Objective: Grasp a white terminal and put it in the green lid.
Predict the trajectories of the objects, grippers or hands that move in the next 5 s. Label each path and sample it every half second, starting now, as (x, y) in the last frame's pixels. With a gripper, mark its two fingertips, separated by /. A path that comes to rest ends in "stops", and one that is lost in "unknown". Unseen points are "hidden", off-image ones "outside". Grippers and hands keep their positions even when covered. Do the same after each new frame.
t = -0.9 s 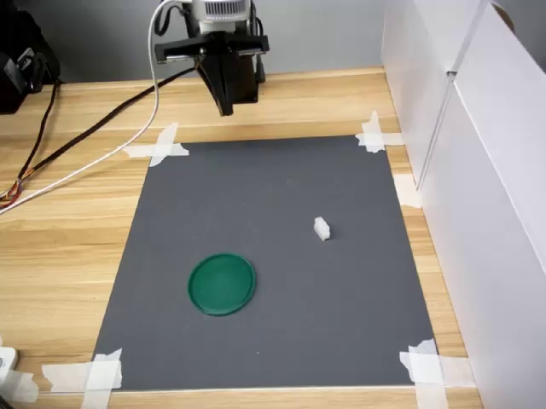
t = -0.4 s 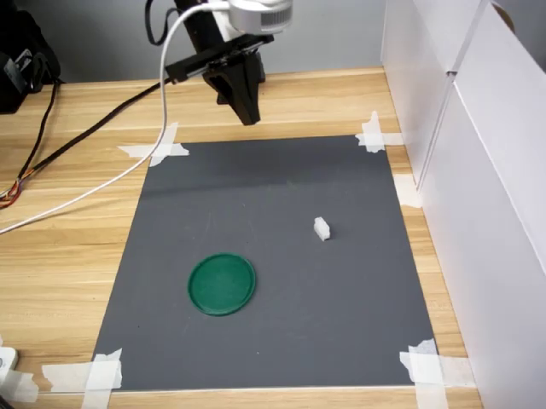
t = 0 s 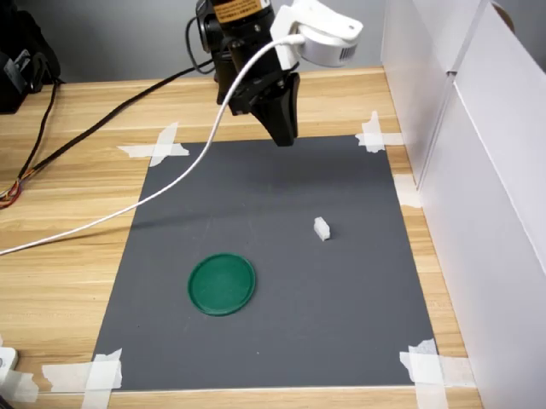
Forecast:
white terminal: (322, 228) (322, 228) (322, 228) (322, 228) (322, 228) hidden hidden hidden (208, 253) (209, 264) (198, 287)
gripper: (291, 136)/(285, 144) (303, 136)/(285, 163) (316, 165)/(297, 195) (319, 188)/(312, 221) (329, 201)/(321, 234) (327, 213)/(319, 243) (318, 225)/(313, 239) (241, 237)/(227, 252) (218, 250)/(203, 264) (221, 251)/(203, 272) (234, 239)/(199, 276)

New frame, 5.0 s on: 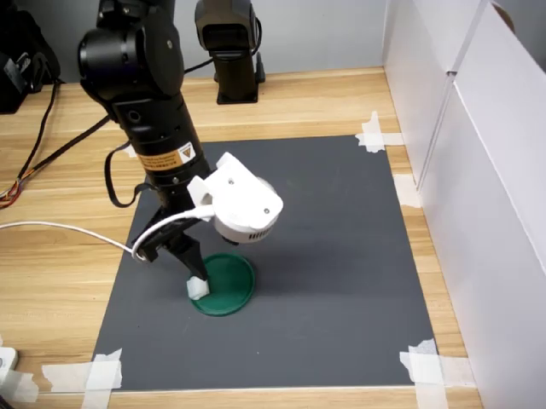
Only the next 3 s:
gripper: (234, 239)/(199, 276) (217, 232)/(195, 251) (190, 252)/(190, 252) (146, 187)/(146, 187) (143, 49)/(143, 49) (184, 58)/(184, 58) (205, 77)/(205, 77)

